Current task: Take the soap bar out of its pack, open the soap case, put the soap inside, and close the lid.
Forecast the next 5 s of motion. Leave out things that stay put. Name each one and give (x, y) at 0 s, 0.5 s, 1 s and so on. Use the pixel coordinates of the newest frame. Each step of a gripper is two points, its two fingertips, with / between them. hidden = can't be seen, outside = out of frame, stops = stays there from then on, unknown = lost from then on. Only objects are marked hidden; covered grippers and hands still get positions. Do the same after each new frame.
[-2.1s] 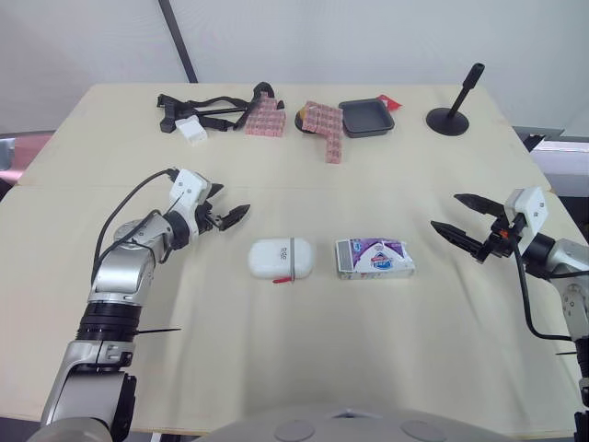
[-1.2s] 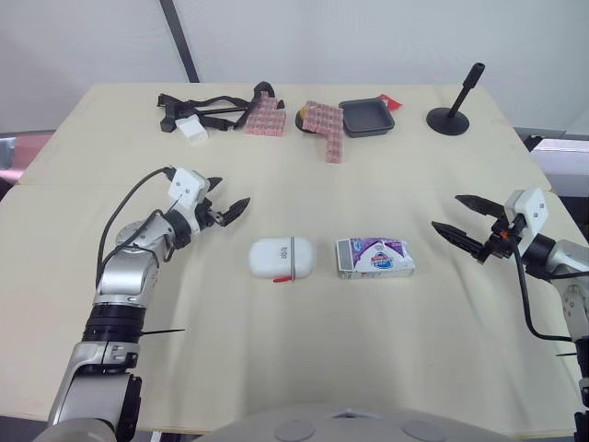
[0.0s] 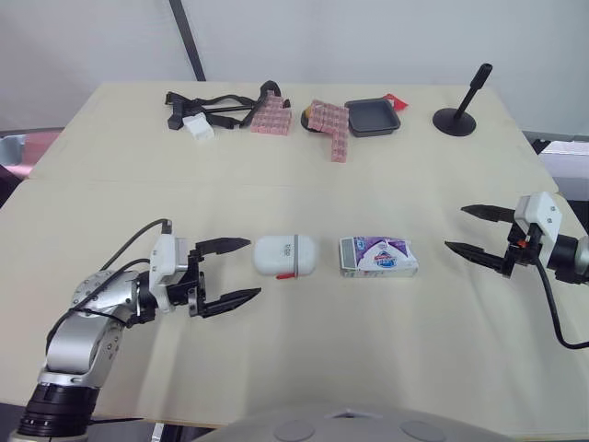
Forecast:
purple and white soap pack: (375, 257) (375, 257) (375, 257) (375, 257) (375, 257) (375, 257) (375, 257) (373, 255) (381, 254) (395, 256) (408, 258)
green soap bar: hidden hidden hidden hidden hidden hidden hidden (357, 258) (363, 258) (373, 258) (381, 259)
left gripper: (251, 241)/(261, 289) (258, 248)/(267, 297) (261, 252)/(270, 304) (263, 252)/(271, 304) (264, 252)/(273, 304) (266, 255)/(276, 307) stops
right gripper: (460, 208)/(445, 242) (431, 221)/(432, 263) (410, 224)/(418, 268) (400, 229)/(406, 271) (389, 233)/(395, 275) (388, 235)/(394, 278) (392, 236)/(394, 274) (396, 238)/(393, 267) (407, 241)/(402, 267) (421, 244)/(416, 270) (434, 246)/(429, 273)

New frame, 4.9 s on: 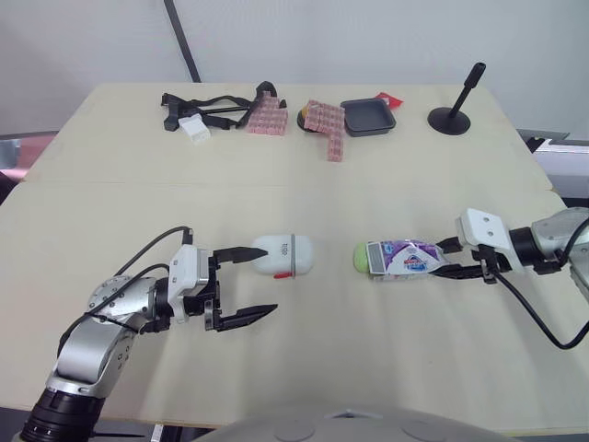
purple and white soap pack: (407, 258) (411, 257) (431, 255) (460, 257) (488, 234) (515, 194) (501, 204) (479, 208) stops
right gripper: (433, 246)/(428, 273) (438, 245)/(432, 273) (459, 243)/(452, 271) (491, 246)/(481, 273) (515, 231)/(500, 252) (534, 205)/(511, 215) (515, 211)/(495, 224) (494, 217)/(474, 227) (502, 214)/(460, 228) (500, 215)/(460, 235) (449, 248)/(434, 289)

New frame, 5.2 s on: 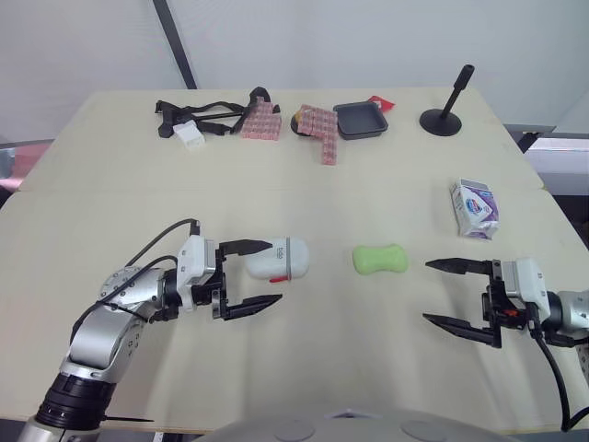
white soap case body: (273, 258) (273, 258) (273, 258) (273, 258) (273, 258) (274, 255) (275, 252) (295, 239) (314, 238) (327, 244) (325, 243)
white soap case lid: (304, 257) (304, 257) (304, 257) (304, 257) (304, 257) (305, 255) (307, 252) (329, 238) (349, 237) (363, 245) (362, 243)
left gripper: (273, 245)/(283, 295) (272, 236)/(276, 283) (269, 233)/(267, 276) (272, 235)/(269, 276) (274, 236)/(272, 277) (276, 234)/(274, 274) (279, 231)/(277, 272) (300, 216)/(300, 261) (320, 213)/(319, 260) (333, 218)/(330, 266) (331, 217)/(329, 265)
right gripper: (425, 263)/(422, 314) (417, 258)/(415, 309) (416, 252)/(412, 303) (418, 259)/(415, 309) (419, 258)/(415, 308) (421, 259)/(416, 308) (423, 260)/(418, 308) (418, 237)/(411, 269) (391, 230)/(382, 247) (357, 237)/(347, 243) (355, 240)/(345, 247)

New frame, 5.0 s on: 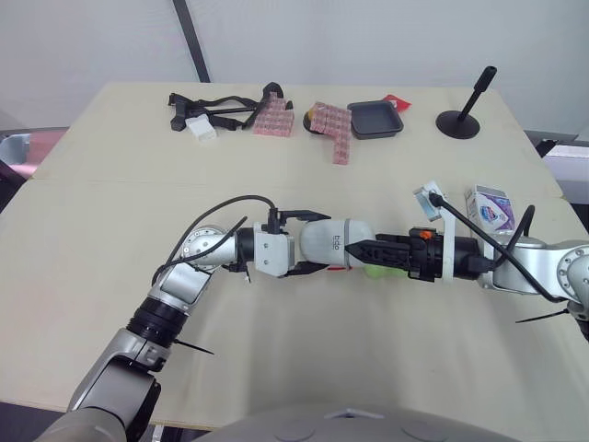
white soap case lid: (362, 243) (362, 243) (361, 241) (367, 240) (416, 246) (456, 251) (459, 246) (449, 246) (443, 247) (443, 245) (439, 243)
left gripper: (331, 217)/(329, 265) (330, 216)/(329, 264) (330, 215)/(328, 263) (331, 215)/(329, 262) (326, 212)/(326, 258) (325, 212)/(325, 257) (326, 213)/(327, 258) (325, 215)/(327, 260) (325, 216)/(327, 261) (325, 217)/(326, 262) (319, 218)/(320, 262)
right gripper: (355, 240)/(344, 247) (357, 241)/(350, 245) (356, 240)/(349, 244) (363, 239)/(356, 242) (413, 245)/(407, 247) (450, 249)/(444, 252) (450, 245)/(443, 246) (444, 246)/(437, 245) (447, 244)/(433, 247) (443, 248)/(425, 272) (422, 262)/(412, 310)

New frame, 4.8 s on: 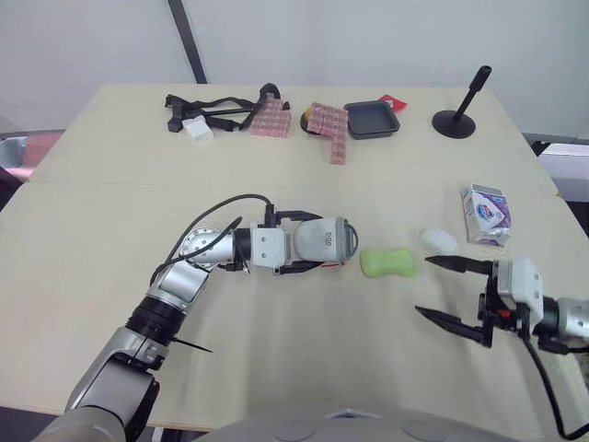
white soap case body: (320, 240) (311, 241) (304, 243) (306, 248) (305, 251) (306, 252) (299, 250) (284, 244) (276, 242) stops
gray ribbed soap tray: (329, 240) (318, 241) (310, 244) (311, 250) (312, 254) (321, 256) (327, 257) stops
left gripper: (323, 217)/(324, 262) (312, 220)/(314, 262) (304, 223)/(305, 264) (306, 227)/(303, 270) (304, 231)/(300, 272) (305, 233)/(301, 271) (298, 231)/(293, 268) (284, 224)/(279, 261) (278, 221)/(273, 261) (278, 222)/(271, 266) (276, 221)/(268, 265)
right gripper: (424, 259)/(414, 307) (419, 266)/(408, 314) (415, 271)/(404, 320) stops

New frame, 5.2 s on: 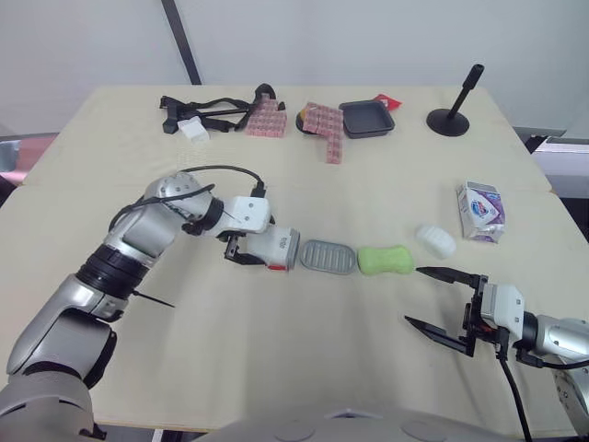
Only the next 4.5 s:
green soap bar: (386, 261) (386, 261) (386, 261) (386, 261) (386, 261) (386, 261) (386, 261) (386, 261) (385, 259) (361, 244)
left gripper: (275, 221)/(267, 263) (278, 223)/(279, 270) (247, 249)/(258, 296) (225, 253)/(231, 301) (222, 252)/(221, 302) (236, 253)/(237, 304) (243, 252)/(246, 303) (246, 252)/(250, 303) stops
right gripper: (415, 269)/(404, 316) (420, 267)/(409, 313) (422, 265)/(410, 310) (426, 264)/(418, 311) (422, 251)/(419, 300) (390, 237)/(391, 283) (374, 238)/(375, 280) (375, 243)/(376, 279) (378, 246)/(377, 275) (356, 233)/(352, 259)

